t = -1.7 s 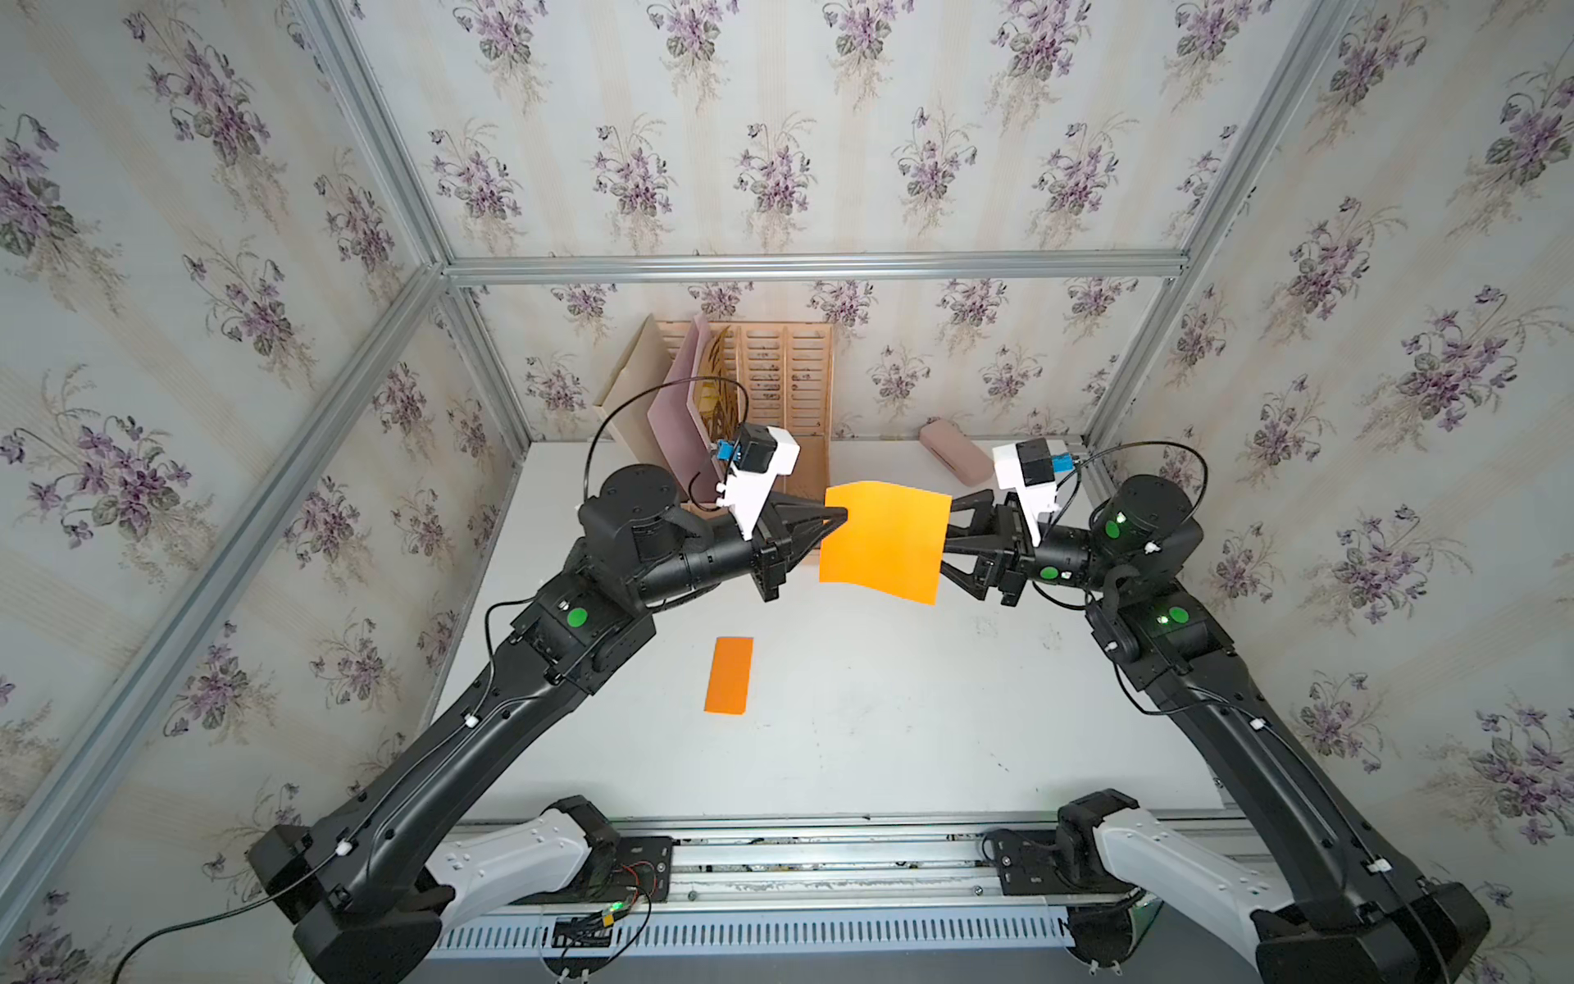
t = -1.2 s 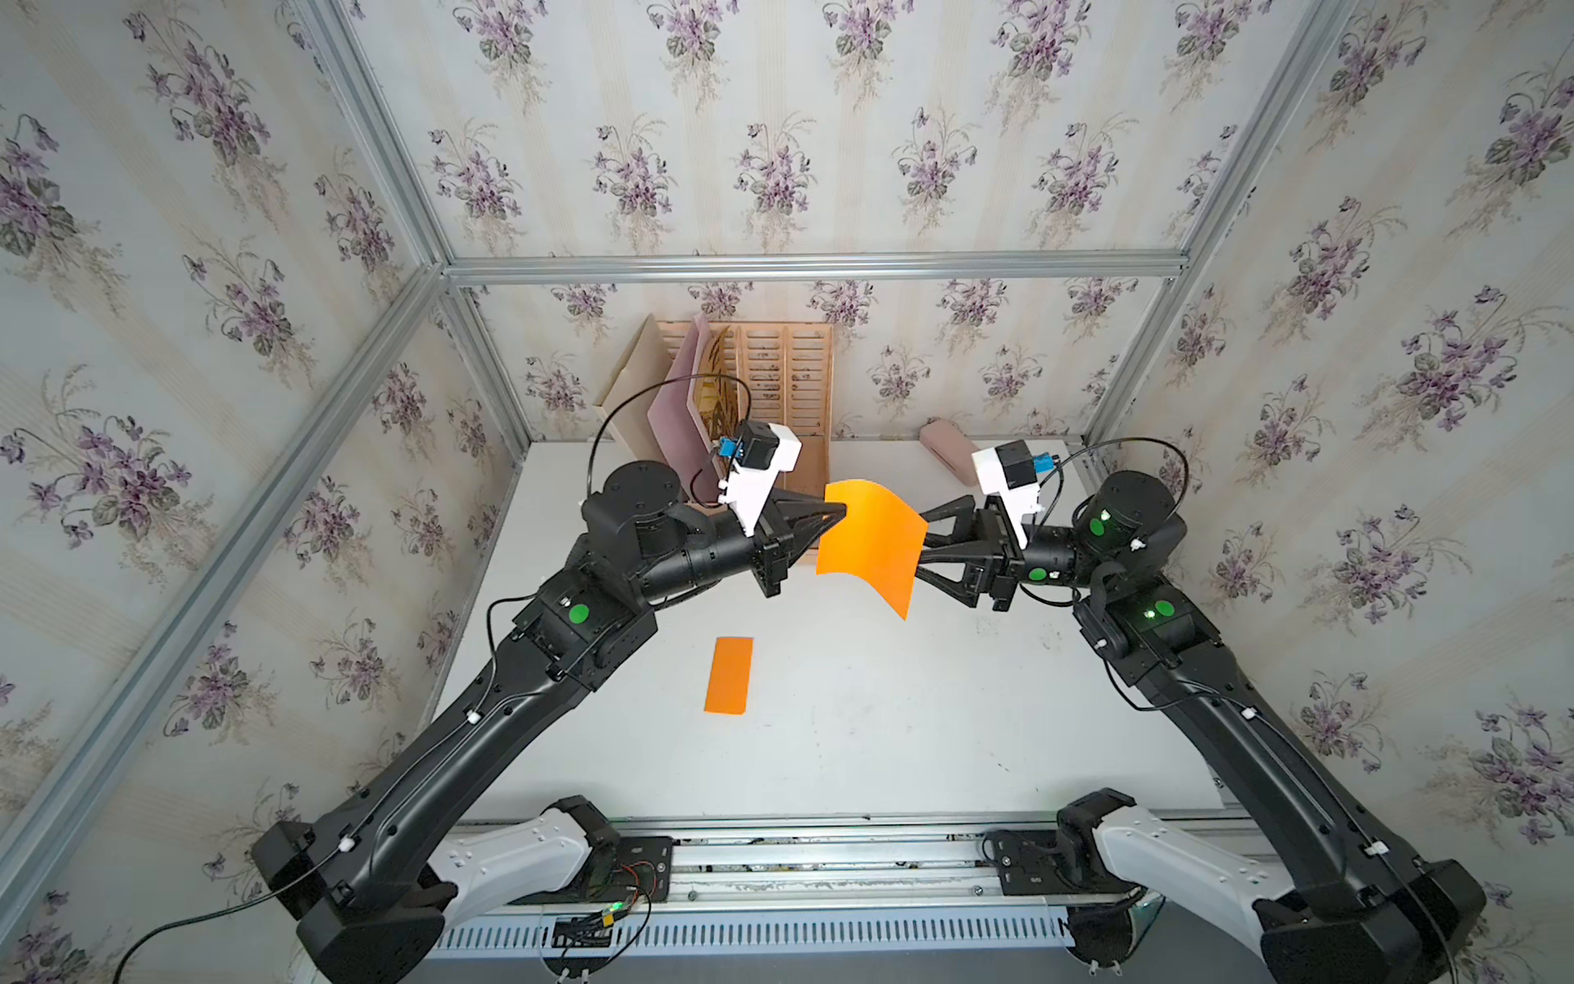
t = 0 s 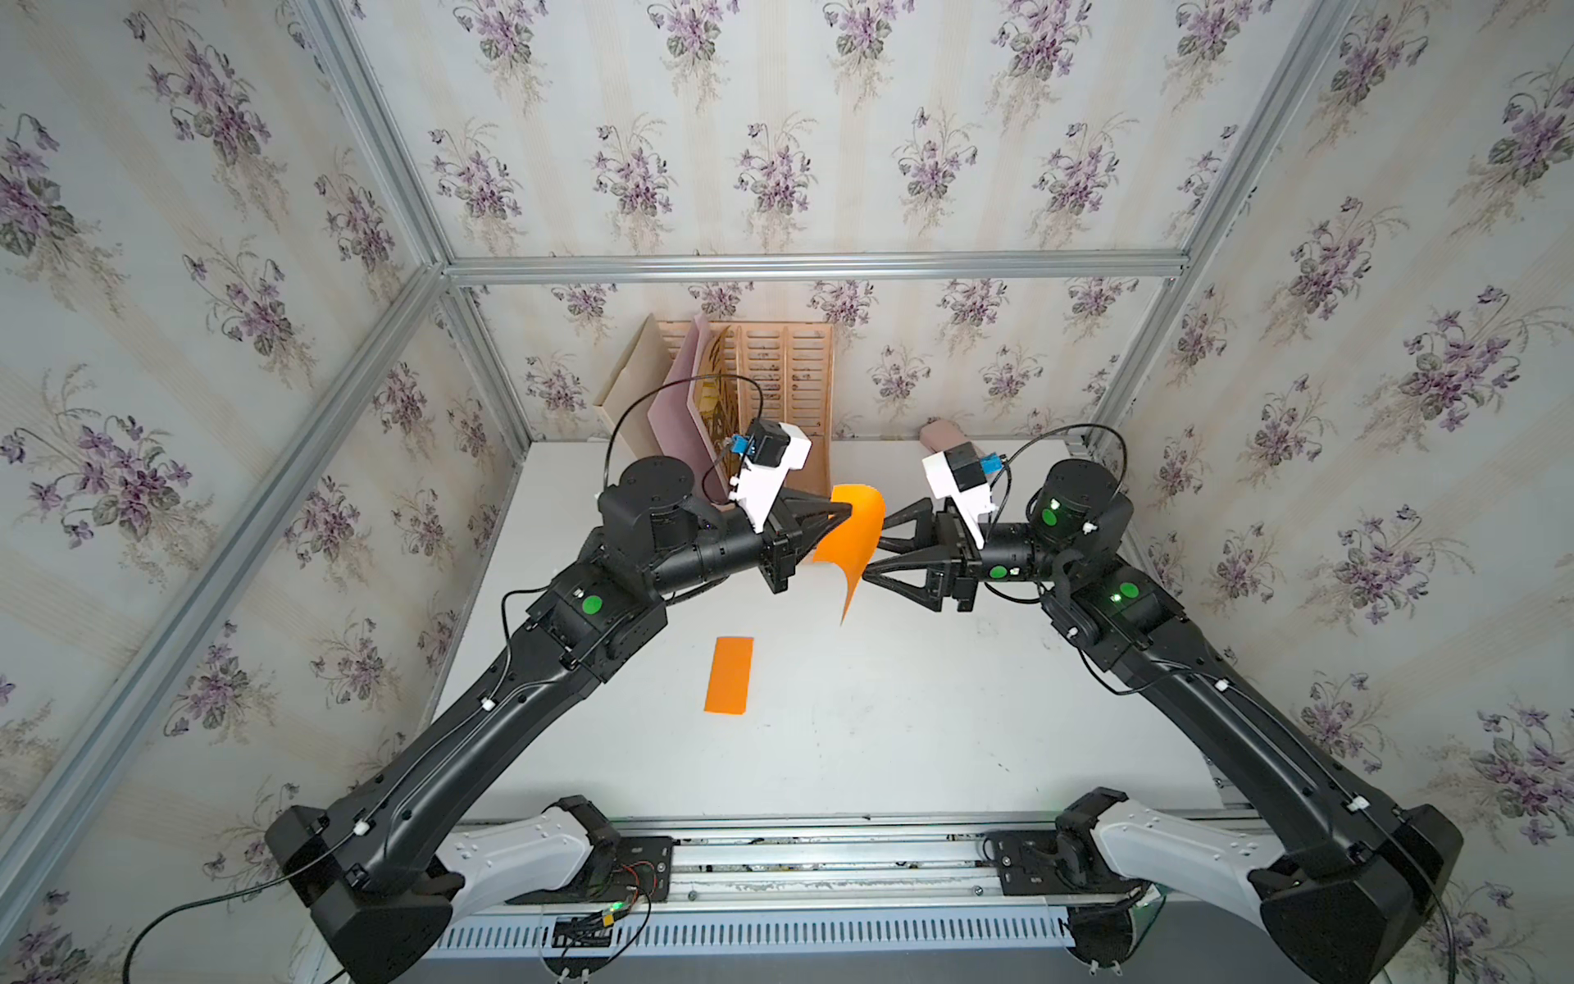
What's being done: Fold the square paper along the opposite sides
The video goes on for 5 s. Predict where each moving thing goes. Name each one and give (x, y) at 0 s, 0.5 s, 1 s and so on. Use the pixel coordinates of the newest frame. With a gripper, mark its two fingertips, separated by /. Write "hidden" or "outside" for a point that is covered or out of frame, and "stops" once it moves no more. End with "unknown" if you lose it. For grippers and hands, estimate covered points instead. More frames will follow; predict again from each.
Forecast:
orange square paper: (851, 539) (851, 543) (847, 546) (846, 551) (846, 556) (848, 553) (846, 553) (848, 559) (851, 568) stops
robot's left gripper: (849, 508)/(849, 509) (850, 515)/(850, 516) (846, 519)/(847, 520) (846, 522)/(847, 523) (843, 524)/(844, 525) (842, 527)/(842, 528) (840, 526)/(841, 528) (843, 536)/(844, 537) (847, 547)/(848, 548) stops
robot's right gripper: (864, 570)/(859, 536) (858, 562)/(855, 527) (848, 560)/(846, 545) (849, 562)/(848, 550) (851, 564)/(850, 549) (850, 560)/(850, 540) (850, 557)/(849, 545) (849, 560)/(848, 546) (856, 580)/(852, 564) stops

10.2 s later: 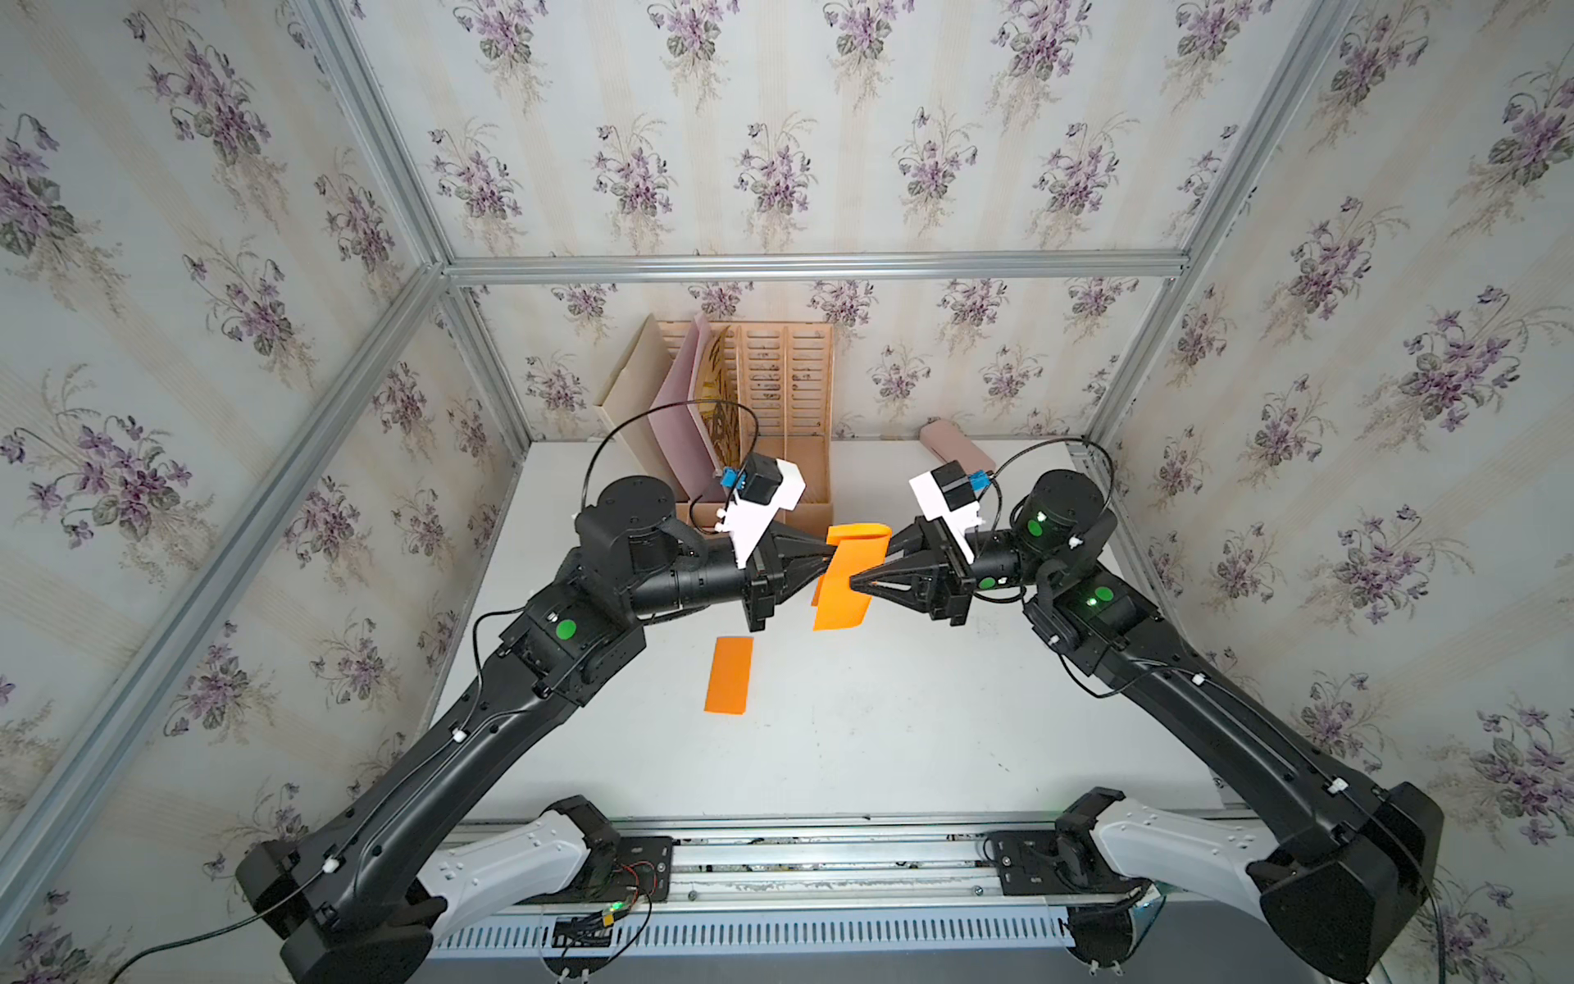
robot's left gripper: (845, 552)/(846, 553) (846, 552)/(846, 553) (846, 552)/(846, 553) (845, 553)/(846, 554) (845, 553)/(846, 554) (842, 550)/(843, 553) (733, 467)/(782, 506) (795, 535)/(825, 595) (807, 527)/(832, 573) (815, 528)/(828, 552) (817, 532)/(826, 549)

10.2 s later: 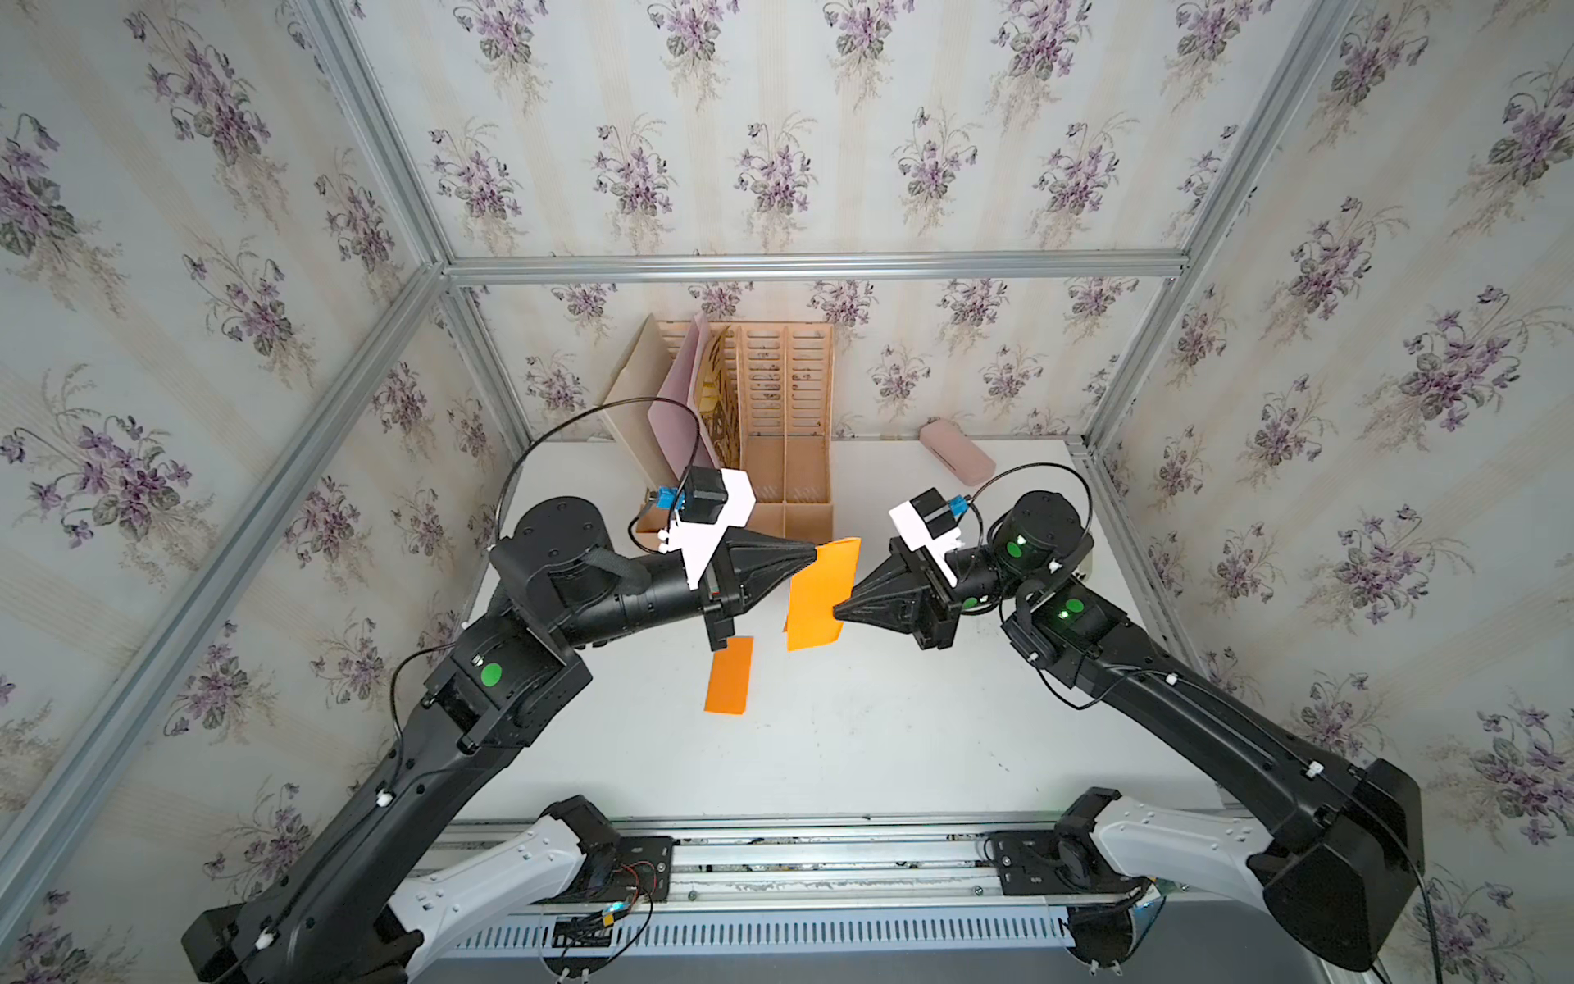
robot's left gripper: (812, 549)/(813, 550) (808, 547)/(809, 548) (810, 546)/(810, 547) (809, 546)/(810, 547) (809, 547)/(809, 549) (809, 546)/(809, 548) (809, 547)/(809, 548) (809, 546)/(810, 547) (810, 558)/(810, 559) (807, 558)/(808, 559) (818, 580)/(819, 581)
robot's right gripper: (835, 613)/(833, 608) (838, 620)/(836, 616) (834, 618)/(834, 617) (836, 622)/(835, 619) (838, 623)/(837, 621) (839, 630)/(835, 620) (833, 624)/(833, 624) (837, 634)/(823, 597) (824, 597)/(823, 596) (831, 617)/(820, 580) (862, 643)/(869, 598)

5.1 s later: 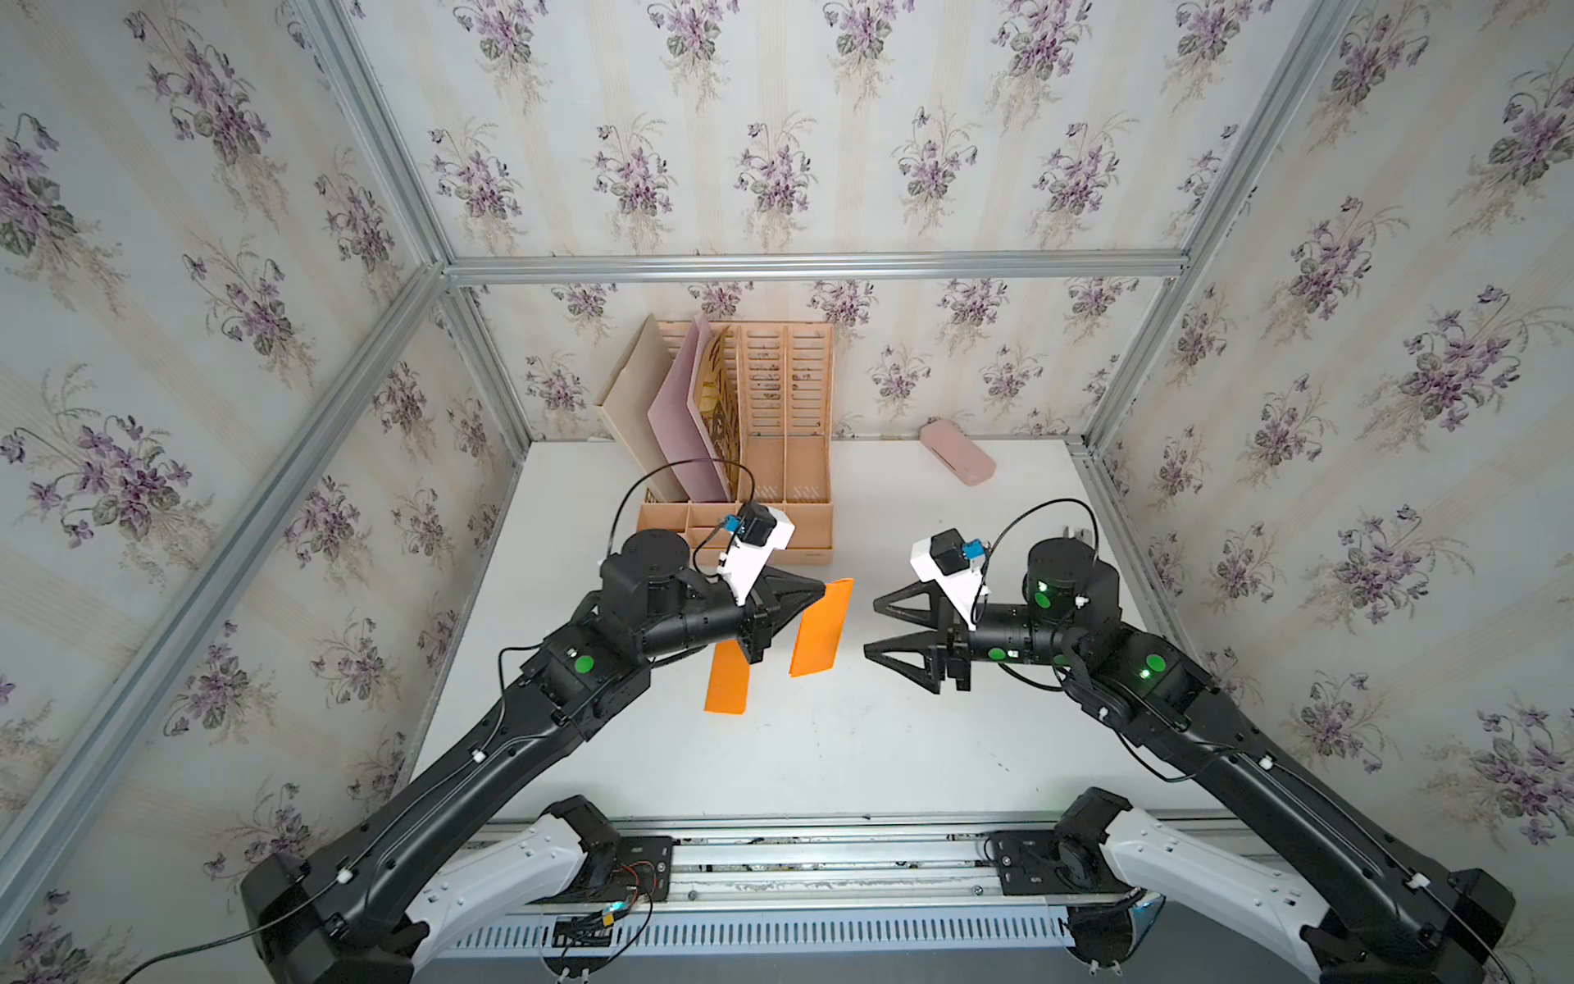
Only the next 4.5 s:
orange square paper: (821, 627) (813, 659) (811, 673) stops
robot's left gripper: (822, 589)/(823, 590) (819, 628)/(820, 629) (808, 640)/(809, 641) (798, 638)/(806, 642) (779, 635)/(804, 649) (728, 549)/(786, 578) (578, 575)/(643, 573) (594, 584)/(651, 586) (589, 566)/(649, 566) (589, 567)/(648, 567)
robot's right gripper: (866, 648)/(875, 606) (870, 660)/(888, 629) (857, 696)/(876, 667) (851, 698)/(869, 669) (852, 699)/(869, 670) (839, 659)/(879, 616) (950, 579)/(1012, 570) (978, 581)/(1041, 578) (1001, 556)/(1060, 560) (1004, 558)/(1063, 563)

